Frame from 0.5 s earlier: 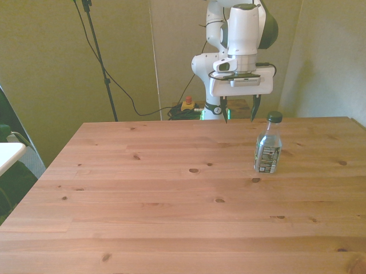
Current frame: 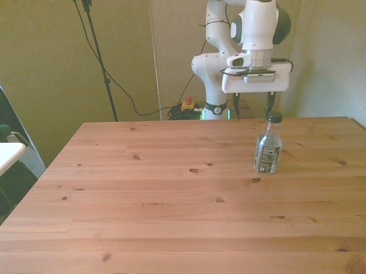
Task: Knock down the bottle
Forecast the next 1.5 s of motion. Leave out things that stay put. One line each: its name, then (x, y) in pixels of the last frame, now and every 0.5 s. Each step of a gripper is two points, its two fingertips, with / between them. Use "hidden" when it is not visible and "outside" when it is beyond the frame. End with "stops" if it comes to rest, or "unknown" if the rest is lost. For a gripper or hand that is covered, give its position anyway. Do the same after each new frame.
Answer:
robot gripper: (238, 121)/(266, 120) (257, 114)/(277, 113) (264, 118)/(274, 117) (271, 122)/(273, 122)

